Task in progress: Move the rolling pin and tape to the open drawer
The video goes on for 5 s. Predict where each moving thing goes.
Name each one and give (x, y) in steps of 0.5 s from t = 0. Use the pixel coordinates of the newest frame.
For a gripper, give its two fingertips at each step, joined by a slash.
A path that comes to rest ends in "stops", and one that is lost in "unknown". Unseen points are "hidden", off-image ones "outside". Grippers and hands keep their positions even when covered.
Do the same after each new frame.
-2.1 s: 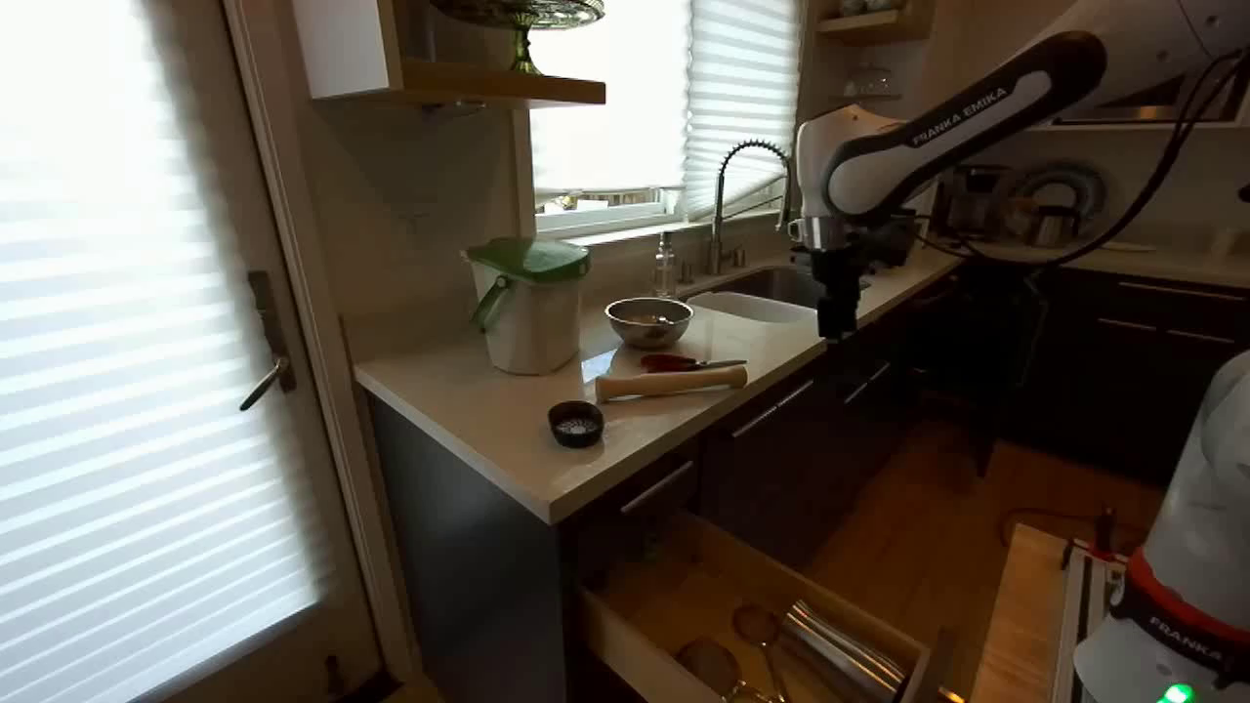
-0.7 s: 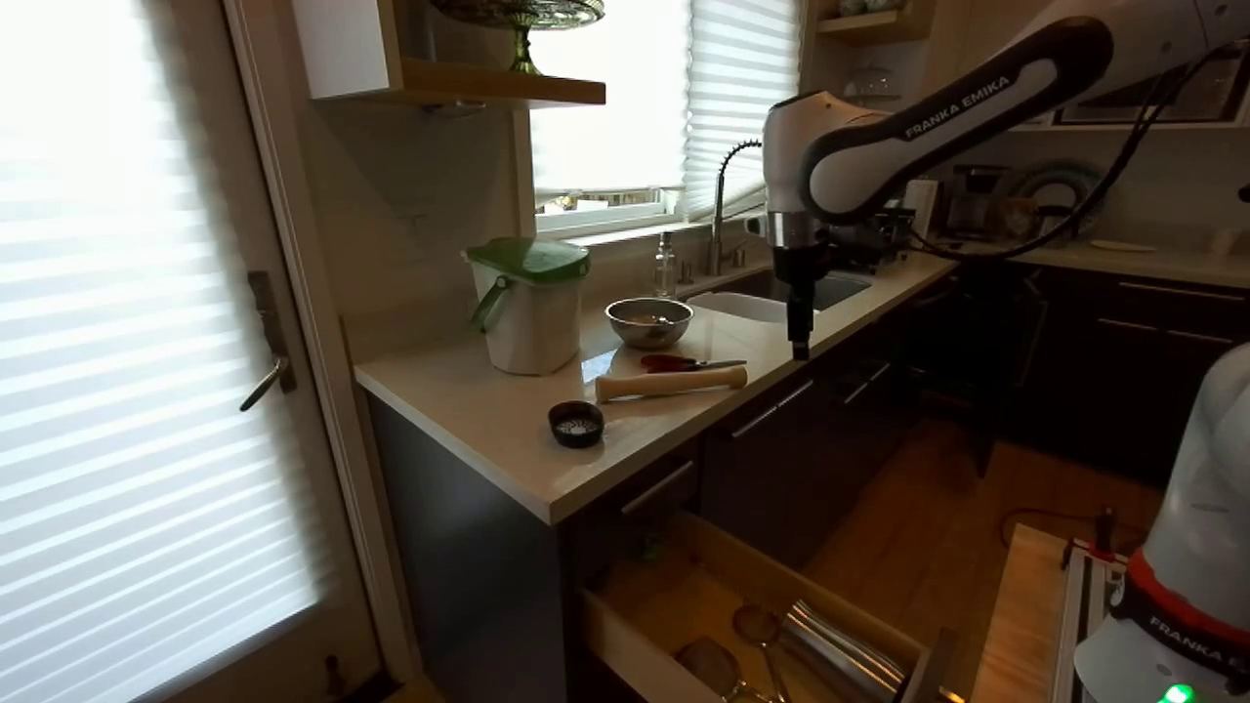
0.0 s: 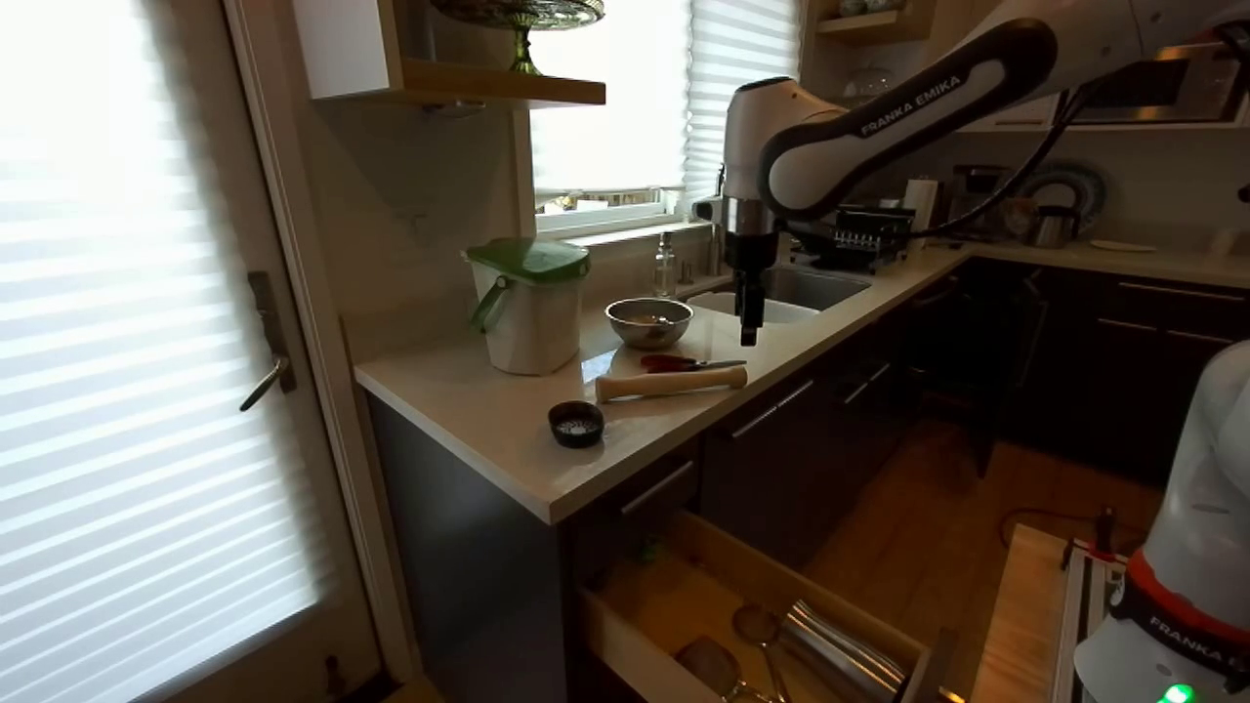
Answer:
wooden rolling pin: (672, 383) (672, 383) (672, 383) (672, 383) (672, 383) (672, 383) (672, 383) (672, 382) (679, 380) (716, 377) (739, 414)
gripper: (741, 315)/(748, 343) (704, 332)/(710, 359) (698, 335)/(703, 362) (686, 338)/(693, 363) (669, 349)/(680, 374) (660, 360)/(674, 385) (655, 367)/(669, 391) (651, 380)/(658, 393) (657, 378)/(663, 389) (693, 376)/(698, 386) (732, 398)/(732, 405)

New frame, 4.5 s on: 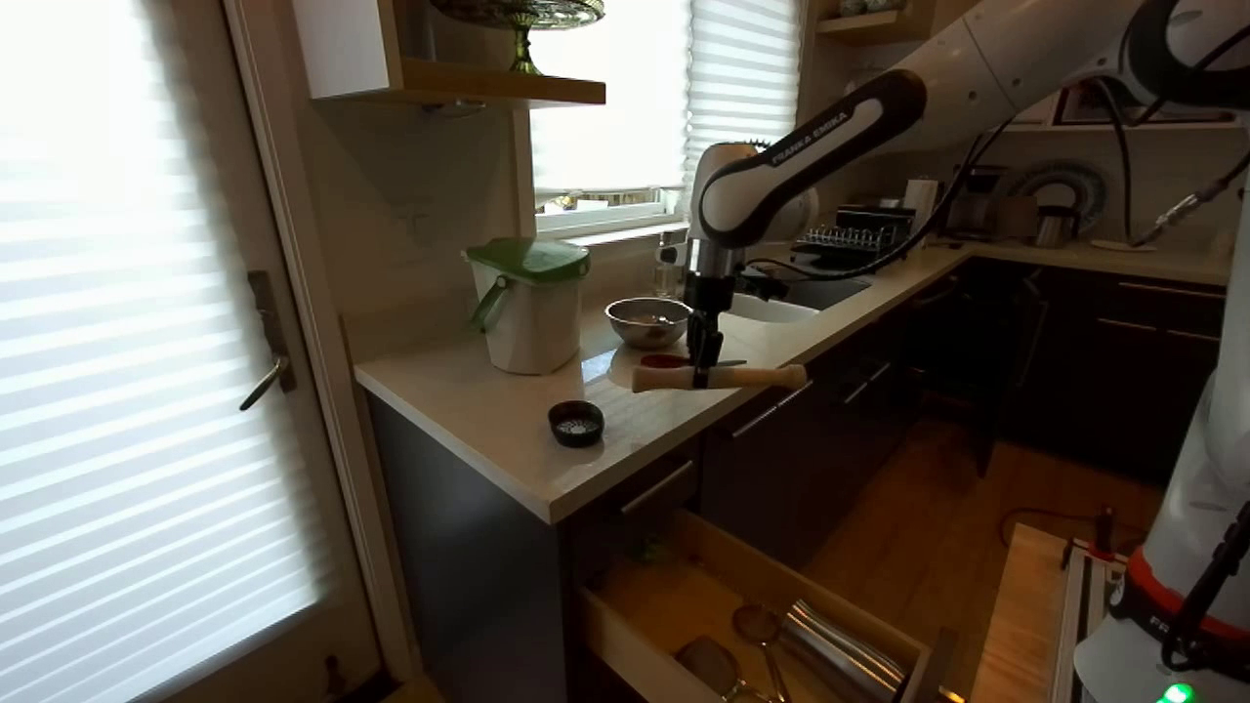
wooden rolling pin: (719, 377) (741, 416) (763, 455) (784, 493) (795, 508) (796, 516) (797, 555) (781, 587) (757, 604) (750, 614) (747, 623)
gripper: (695, 377)/(701, 387) (734, 400)/(734, 407) (746, 433)/(738, 440) (762, 476)/(751, 485) (772, 490)/(760, 498) (772, 492)/(760, 501) (775, 536)/(762, 543) (762, 569)/(746, 575) (739, 581)/(722, 587) (731, 583)/(713, 590) (732, 595)/(714, 602)

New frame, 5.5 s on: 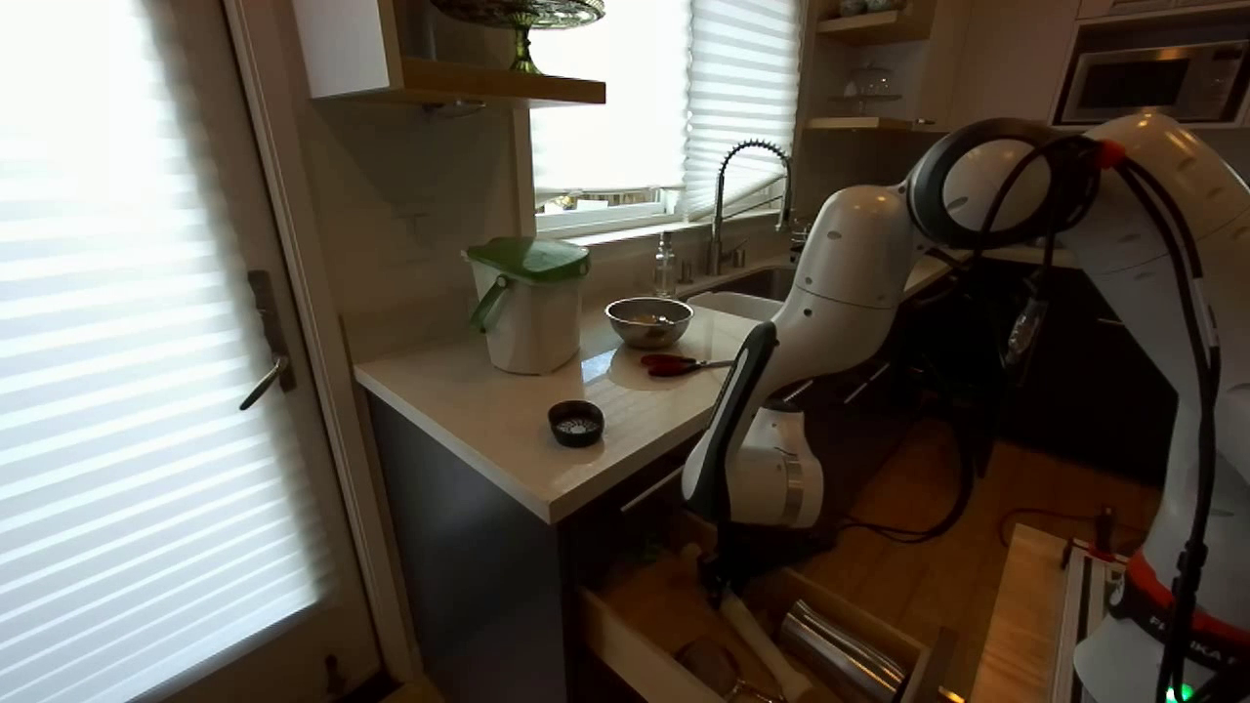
gripper: (732, 597)/(713, 604) (732, 594)/(708, 605) (733, 576)/(695, 595) (757, 564)/(729, 590) (774, 549)/(756, 578) (763, 514)/(745, 543) (738, 492)/(715, 519) (678, 413)/(640, 426) (645, 368)/(602, 375) (624, 374)/(585, 384) (623, 393)/(591, 403)

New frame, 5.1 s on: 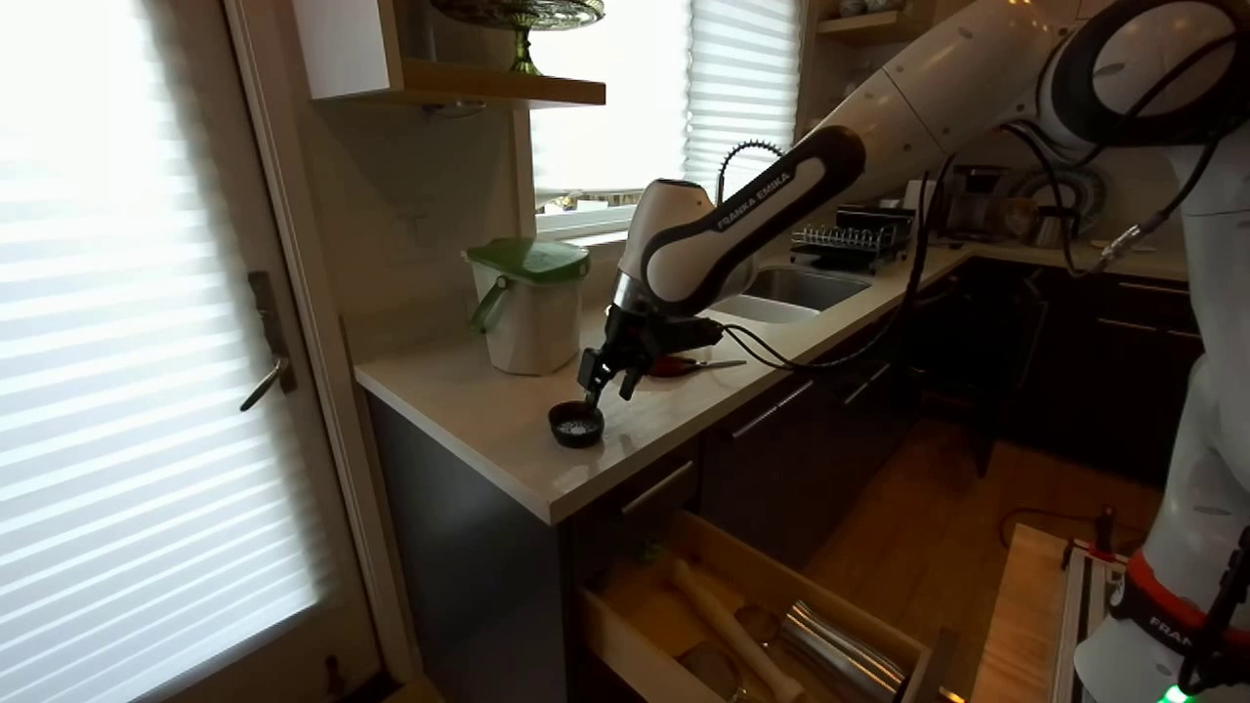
black tape roll: (576, 424) (583, 424) (583, 424) (600, 433) (664, 461) (710, 494) (711, 522) (713, 551) (701, 567) (672, 586) (653, 596)
gripper: (623, 396)/(591, 406) (613, 415)/(601, 420) (606, 414)/(602, 416) (615, 429)/(611, 430) (686, 449)/(683, 450) (751, 500)/(748, 502) (747, 531)/(743, 532) (738, 551)/(733, 552) (727, 559)/(722, 560) (699, 582)/(693, 583) (674, 588)/(669, 589)

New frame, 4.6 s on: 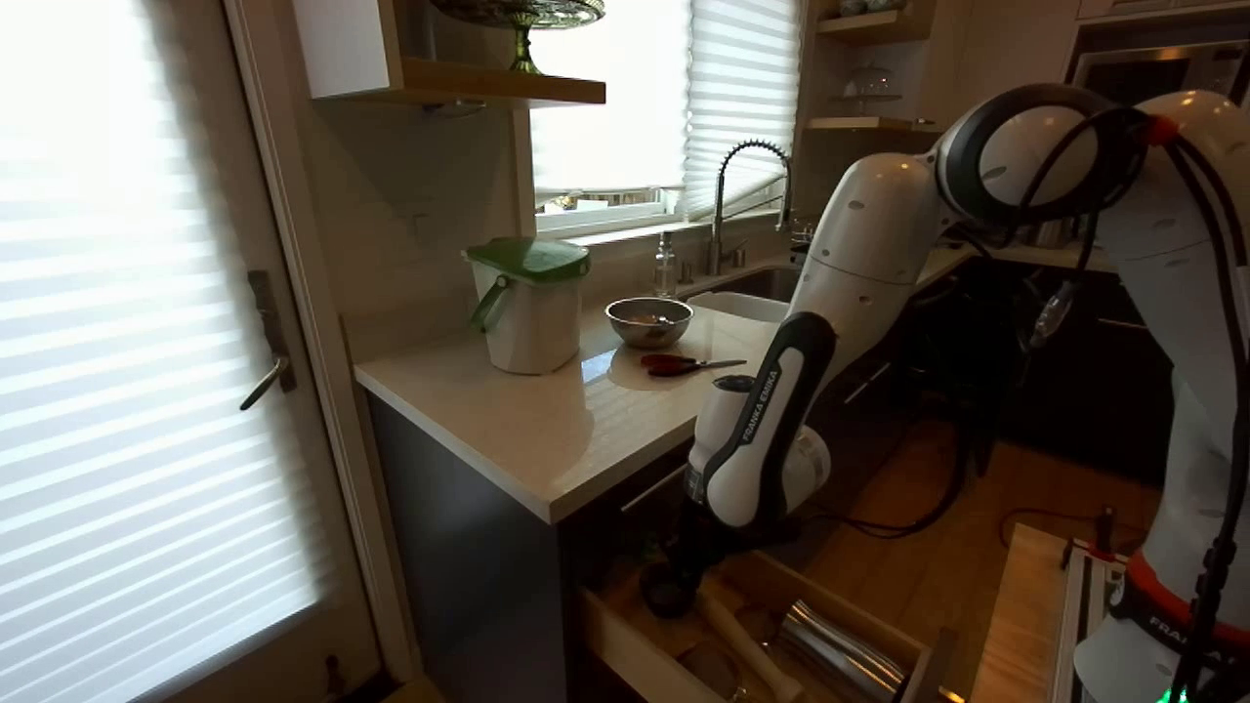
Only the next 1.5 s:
black tape roll: (666, 590) (650, 597) (649, 603) (649, 609)
gripper: (692, 583)/(687, 585) (673, 590)/(668, 591) (677, 600)/(663, 604) (686, 583)/(647, 593)

